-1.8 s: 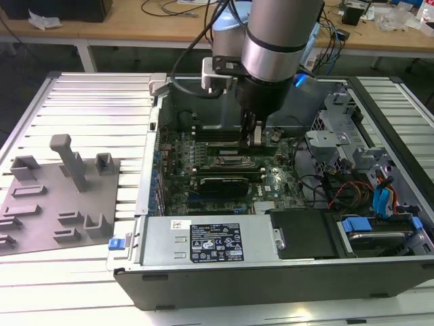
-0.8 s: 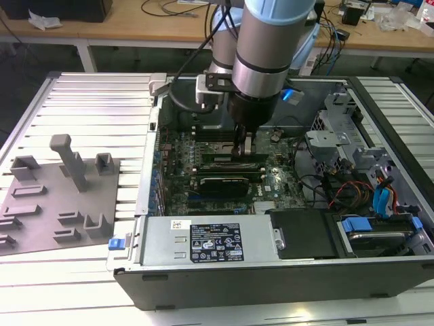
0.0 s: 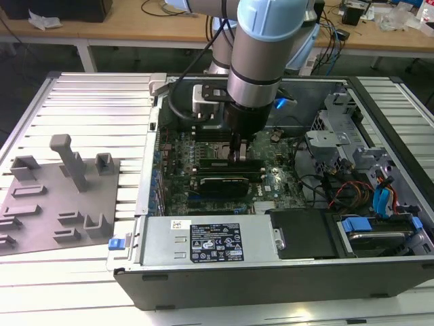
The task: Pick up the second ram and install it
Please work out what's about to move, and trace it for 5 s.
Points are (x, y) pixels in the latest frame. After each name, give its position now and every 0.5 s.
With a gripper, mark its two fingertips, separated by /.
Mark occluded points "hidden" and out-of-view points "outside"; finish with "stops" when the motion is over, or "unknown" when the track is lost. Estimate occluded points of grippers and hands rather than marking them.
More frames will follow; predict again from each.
robot gripper: (239, 163)/(239, 160) (238, 164)/(238, 161) (237, 165)/(237, 162) (237, 166)/(237, 163) (237, 166)/(237, 163) (237, 167)/(237, 163) (237, 167)/(237, 164) (237, 167)/(237, 162) (238, 165)/(238, 160) (238, 159)/(239, 153) (239, 153)/(240, 147)

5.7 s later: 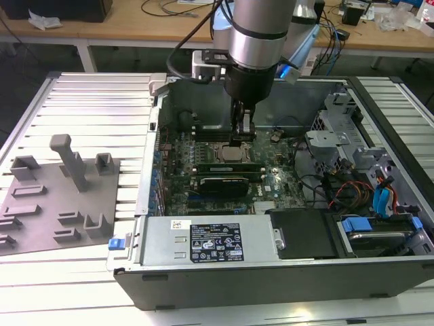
robot gripper: (241, 144)/(242, 138) (247, 143)/(249, 137) (255, 146)/(258, 140) (261, 151)/(264, 145) (263, 158)/(267, 153) (263, 163)/(266, 157) (263, 165)/(266, 159) (253, 164)/(255, 158) (240, 162)/(242, 157) (226, 163)/(228, 157) (214, 166)/(216, 160)

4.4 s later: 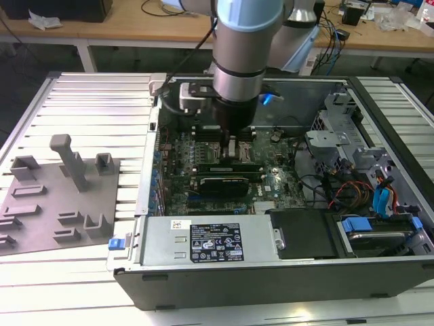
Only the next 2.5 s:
robot gripper: (228, 162)/(230, 157) (217, 165)/(219, 160) (216, 164)/(218, 159) (222, 163)/(224, 158) (228, 161)/(230, 155) (231, 155)/(233, 149)

